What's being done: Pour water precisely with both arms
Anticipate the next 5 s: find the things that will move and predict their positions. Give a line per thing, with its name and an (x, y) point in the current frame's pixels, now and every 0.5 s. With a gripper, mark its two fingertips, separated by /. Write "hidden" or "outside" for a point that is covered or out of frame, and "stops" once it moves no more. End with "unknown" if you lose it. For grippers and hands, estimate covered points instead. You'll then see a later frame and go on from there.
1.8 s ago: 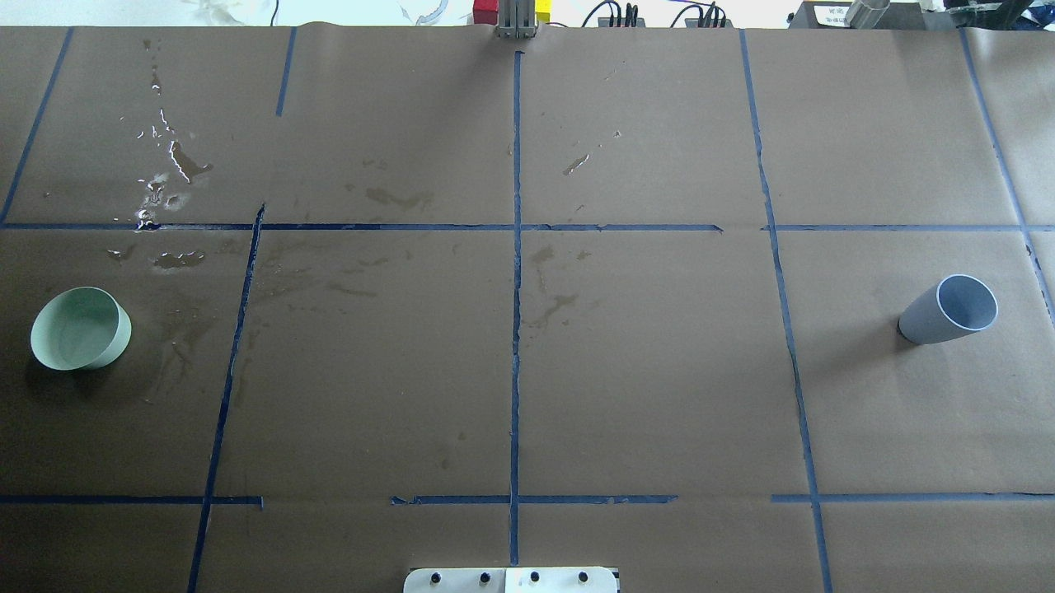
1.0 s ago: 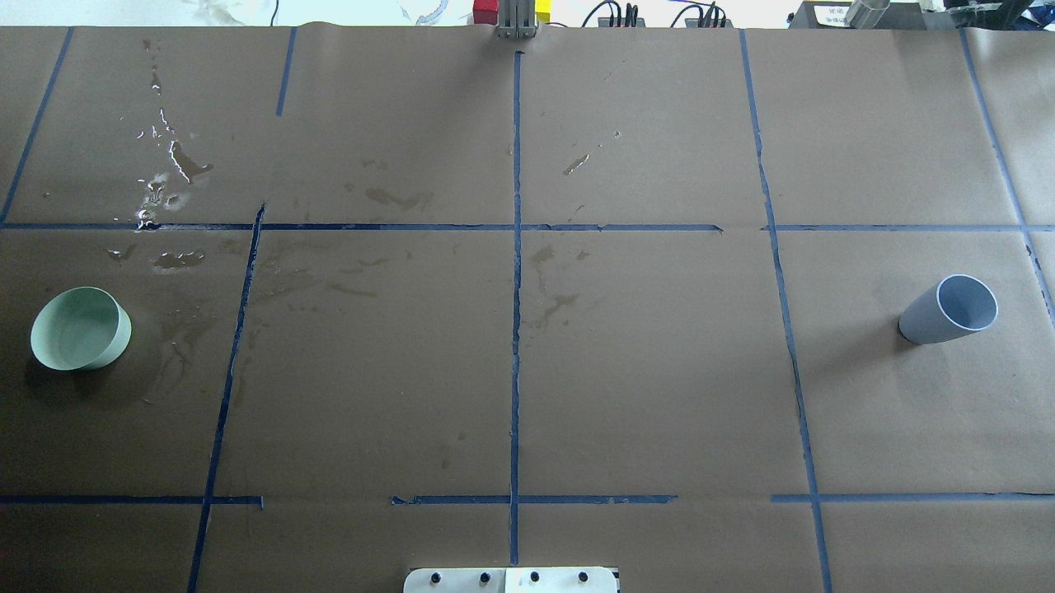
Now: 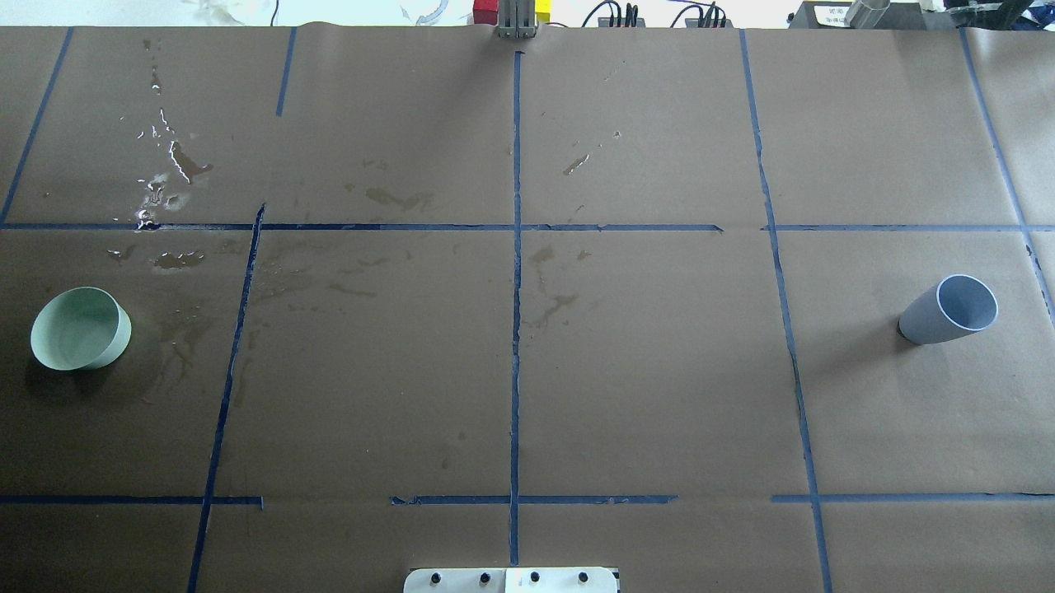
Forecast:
pale green bowl: (81, 328) (81, 328) (81, 328) (81, 327) (83, 325) (85, 324) (124, 312) (217, 302) (380, 321) (481, 329) (516, 335)
robot's left gripper: outside outside outside/(9, 312) outside/(41, 323) (8, 326)/(56, 329) (37, 328)/(48, 329) (75, 315)/(76, 315) (183, 304)/(185, 304) (345, 331)/(346, 331) (442, 334)/(444, 334) (474, 339)/(476, 339)

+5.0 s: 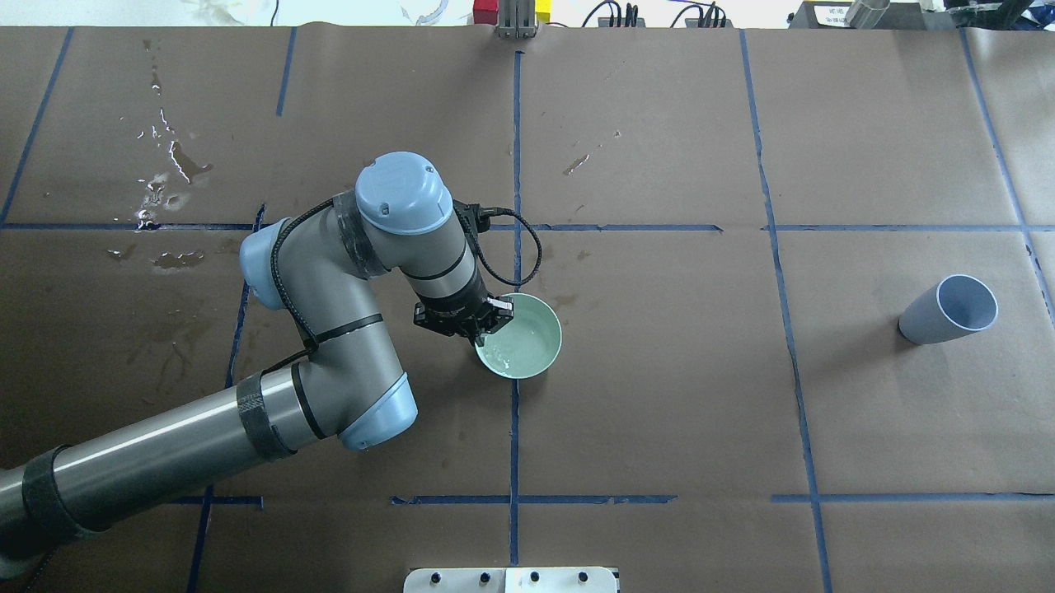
robot's left gripper: (475, 340)/(477, 340) (480, 345)/(482, 345) (463, 340)/(497, 338) (437, 332)/(498, 325) (405, 332)/(467, 325) (379, 329)/(442, 320) (355, 327)/(418, 318) (337, 318)/(400, 308) (330, 311)/(394, 299) (327, 308)/(391, 294) (321, 306)/(385, 292)
robot's right gripper: outside outside outside outside (1007, 342)/outside (957, 360)/(1011, 350) (942, 375)/(1000, 361) (935, 378)/(996, 369) (943, 371)/(1003, 363) (940, 360)/(1003, 354) (934, 350)/(999, 344)

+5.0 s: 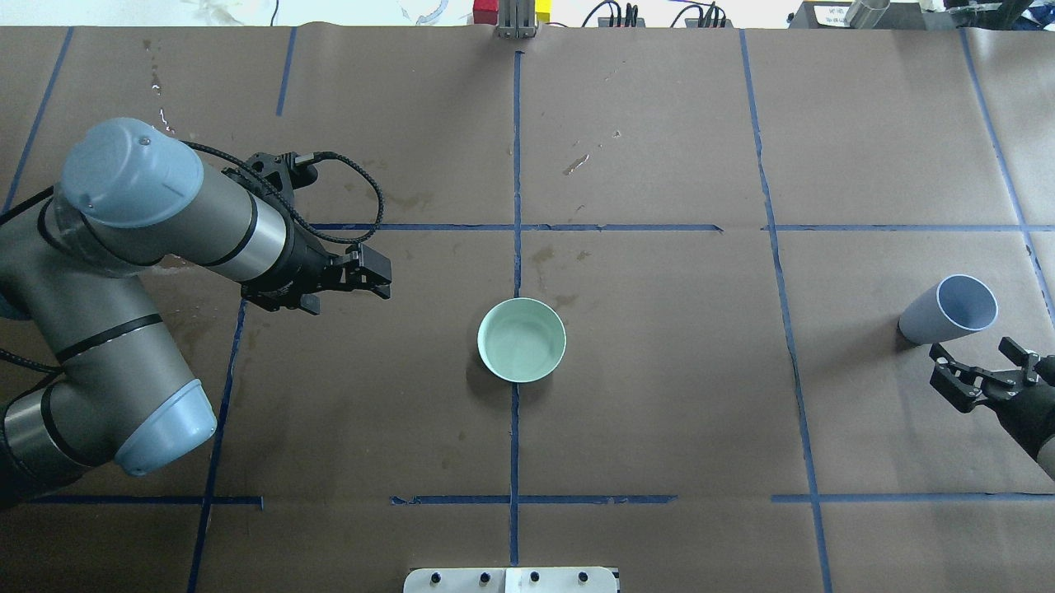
robot's left gripper: (320, 306)/(384, 292) (308, 306)/(372, 292) (306, 306)/(370, 291) (305, 305)/(369, 291) (304, 305)/(368, 290) (297, 307)/(362, 292) stops
robot's right gripper: (934, 349)/(999, 344) (930, 345)/(994, 340) (926, 346)/(988, 340) (917, 345)/(978, 337) (921, 344)/(982, 335) (925, 343)/(986, 334) (932, 334)/(994, 326) (926, 327)/(987, 318) (921, 323)/(983, 315) (917, 320)/(978, 311) (914, 318)/(976, 308)

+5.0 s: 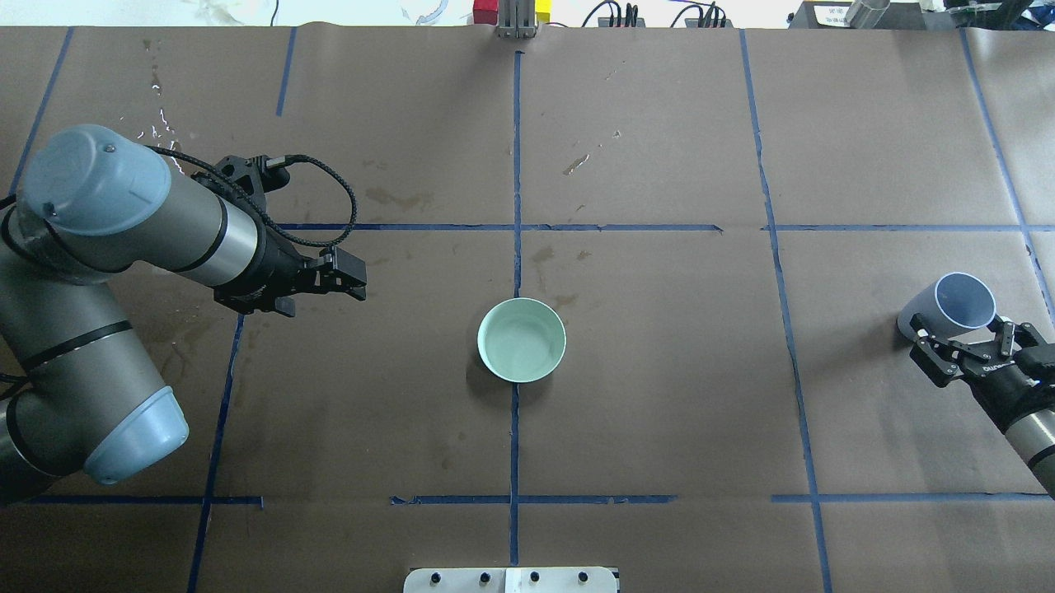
blue-grey cup: (948, 308) (948, 308) (948, 308) (941, 303) (924, 284) (877, 263) (798, 258) (719, 271) (644, 280) (618, 285) (592, 290)
robot's left gripper: (295, 308)/(360, 293) (287, 312)/(352, 297) (283, 314)/(349, 299) (279, 315)/(346, 300) (278, 316)/(345, 301) (274, 319)/(341, 304) (272, 318)/(338, 303) (268, 312)/(334, 297) (259, 315)/(326, 299) (251, 318)/(318, 303) (244, 323)/(311, 307)
robot's right gripper: (914, 318)/(976, 308) (910, 314)/(972, 304) (909, 309)/(970, 300) (904, 302)/(955, 293) (883, 284)/(938, 273) (835, 265)/(892, 251) (752, 260)/(809, 244) (677, 282)/(733, 263) (611, 289)/(665, 267) (590, 298)/(641, 273) (574, 301)/(619, 272)

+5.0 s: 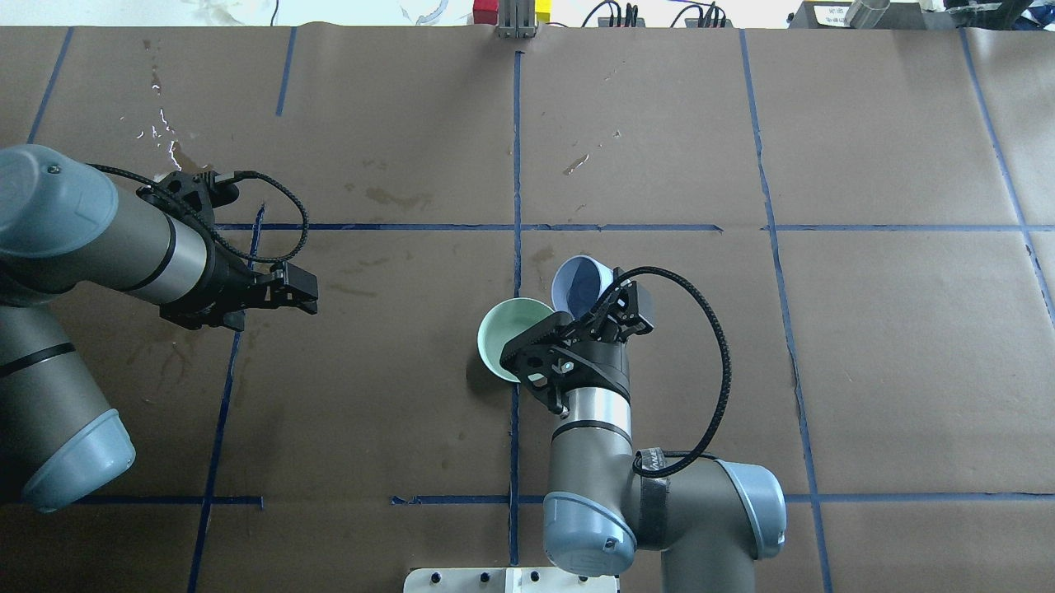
blue-grey cup: (590, 290) (600, 295) (598, 297) (596, 299) (595, 300) (595, 299) (591, 300) (585, 303) (592, 298) (653, 285) (749, 267)
robot's right gripper: (574, 301)/(619, 273) (582, 305)/(615, 272) (577, 306)/(604, 271) (577, 308)/(599, 272) (579, 310)/(596, 273) (580, 310)/(594, 272) (576, 309)/(590, 271) (556, 313)/(583, 277) (555, 312)/(603, 282) (616, 294)/(677, 279) (707, 269)/(770, 267)

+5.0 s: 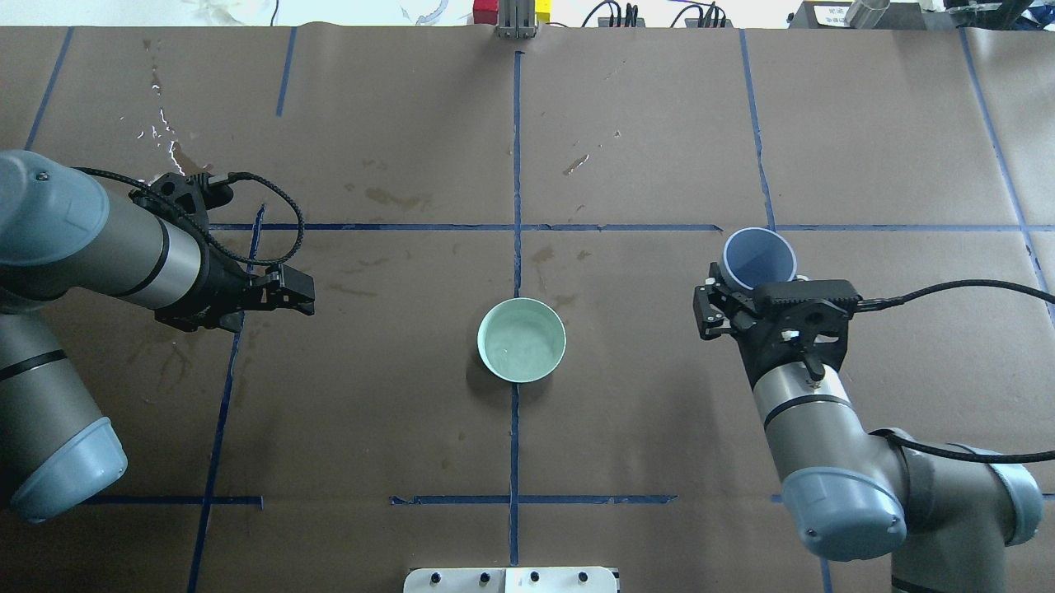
blue-grey cup: (757, 265) (845, 267) (909, 279) (960, 290) (966, 294) (968, 297) (968, 299) (966, 302) (964, 305) stops
robot's right gripper: (715, 268)/(777, 266) (803, 267)/(863, 271) (872, 275)/(926, 281) (923, 284)/(977, 290) (933, 290)/(986, 296) (932, 292)/(985, 298) (931, 294)/(984, 300) (929, 296)/(983, 302) (925, 300)/(979, 305) (920, 304)/(983, 309) (918, 317)/(979, 322)

